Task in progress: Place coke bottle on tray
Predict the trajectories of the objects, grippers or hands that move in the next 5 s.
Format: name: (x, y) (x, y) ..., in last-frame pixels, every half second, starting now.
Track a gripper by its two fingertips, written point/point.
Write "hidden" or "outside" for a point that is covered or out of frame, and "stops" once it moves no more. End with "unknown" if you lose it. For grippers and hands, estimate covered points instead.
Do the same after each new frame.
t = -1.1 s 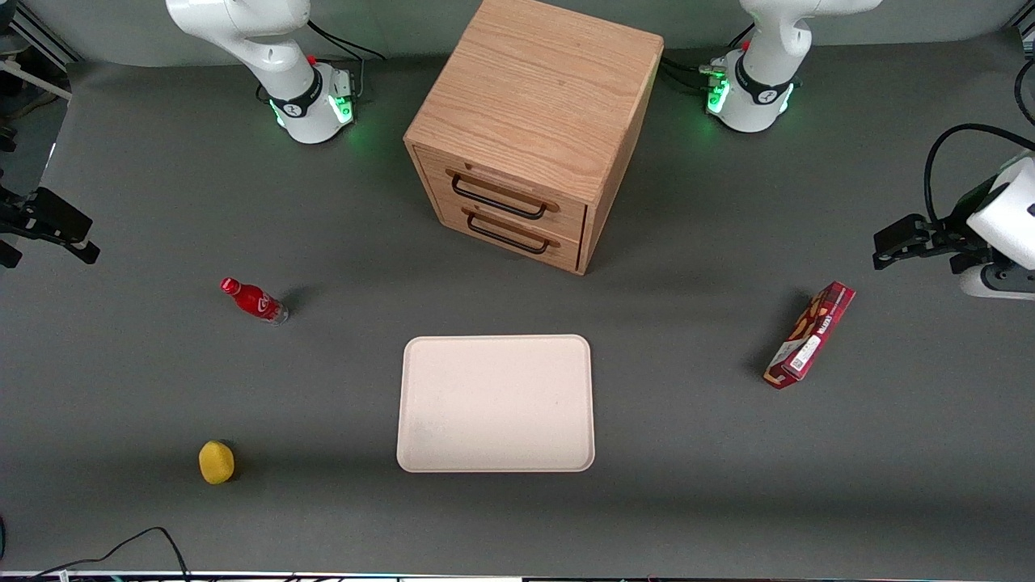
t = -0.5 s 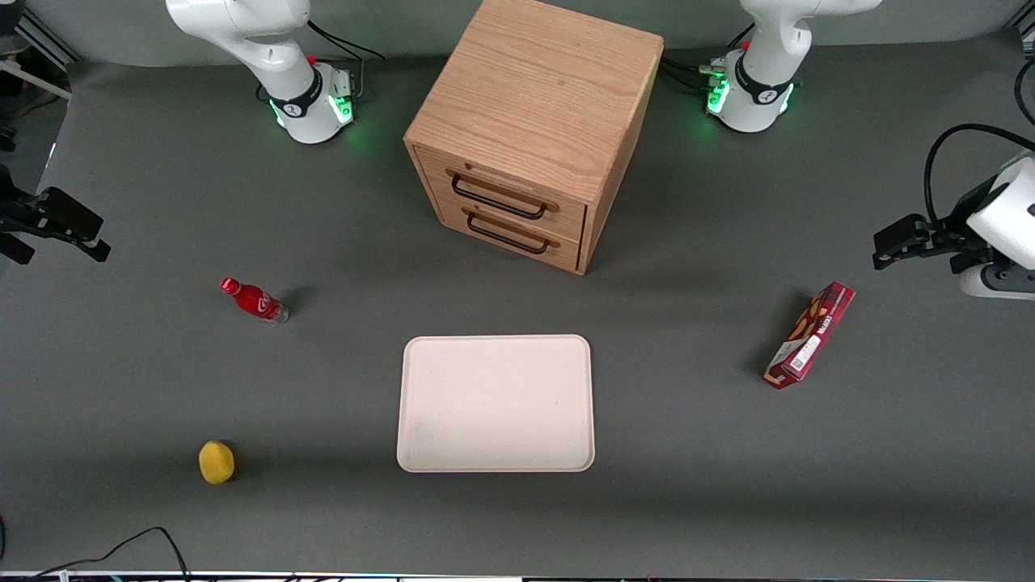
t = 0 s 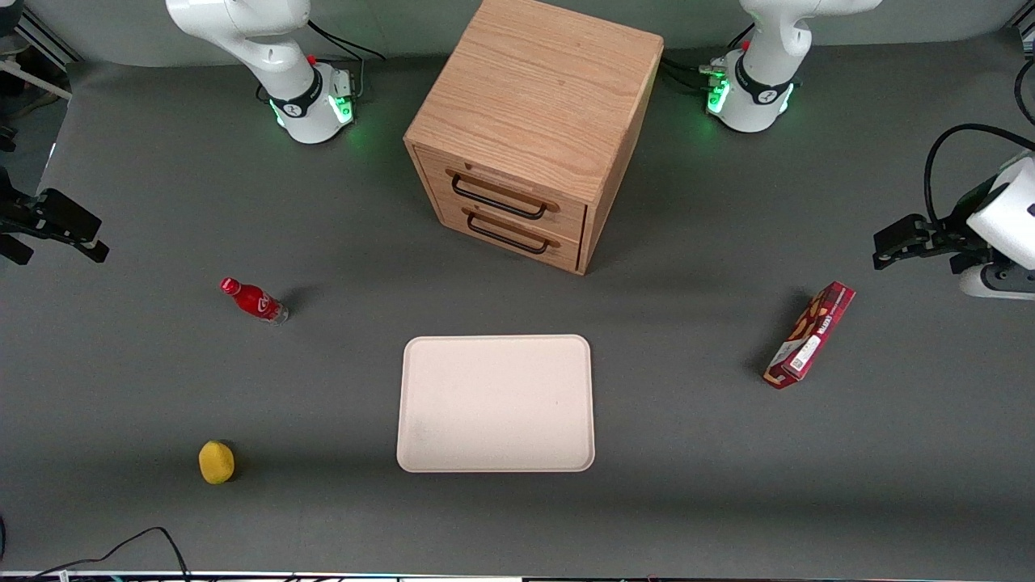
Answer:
red coke bottle: (256, 301) (256, 301) (256, 301) (256, 301) (256, 301) (256, 301) (256, 301) (256, 301) (262, 309) (269, 318) (305, 348)
left gripper: (100, 262)/(108, 249) (110, 267)/(116, 254) (115, 267)/(121, 254) (124, 267)/(129, 254) (155, 277)/(159, 266) (196, 294)/(199, 285) (230, 294)/(235, 283) (245, 296)/(250, 286) (248, 305)/(253, 295) (251, 315)/(255, 305) (286, 346)/(289, 337)

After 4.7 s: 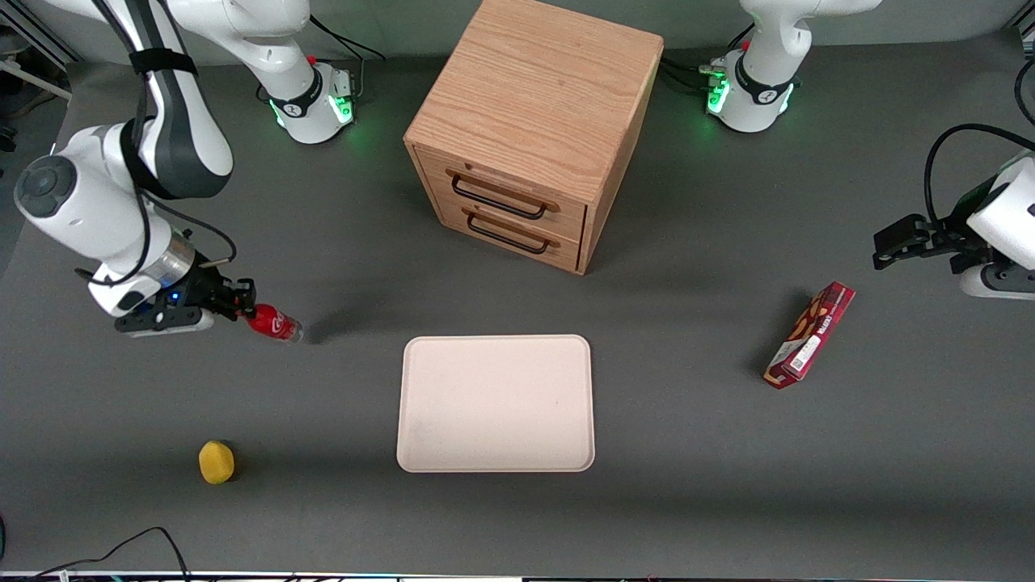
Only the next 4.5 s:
red coke bottle: (272, 322) (328, 366) (374, 399) (407, 413) (416, 420) stops
left gripper: (252, 318)/(256, 309) (310, 366)/(313, 356) (363, 400)/(368, 391) (403, 413)/(408, 404) (414, 421)/(418, 412) (413, 427)/(418, 415) (380, 422)/(387, 409) (304, 404)/(309, 388) (233, 352)/(237, 338) (123, 292)/(131, 279)

